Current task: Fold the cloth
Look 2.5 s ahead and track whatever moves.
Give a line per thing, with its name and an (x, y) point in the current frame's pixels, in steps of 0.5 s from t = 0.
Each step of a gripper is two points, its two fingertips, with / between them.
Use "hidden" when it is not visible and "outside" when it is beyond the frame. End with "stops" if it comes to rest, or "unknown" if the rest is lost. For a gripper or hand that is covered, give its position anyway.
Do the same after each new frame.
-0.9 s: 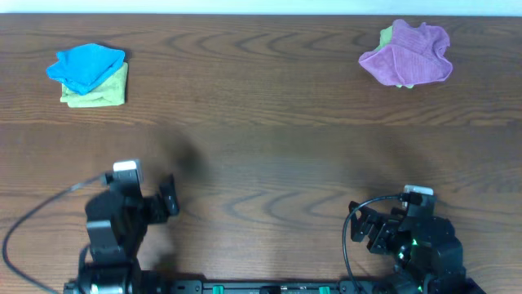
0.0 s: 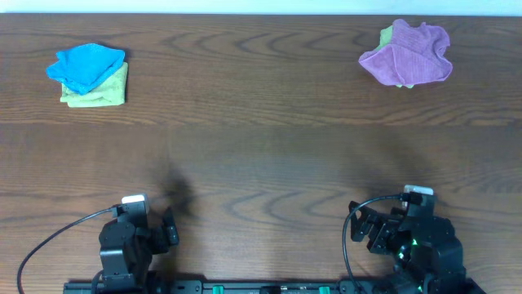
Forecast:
robot's right gripper: (351, 204)/(389, 209) (351, 203)/(389, 209) (359, 199)/(398, 208) (368, 198)/(410, 203) (371, 200)/(414, 202) (370, 201)/(414, 201)

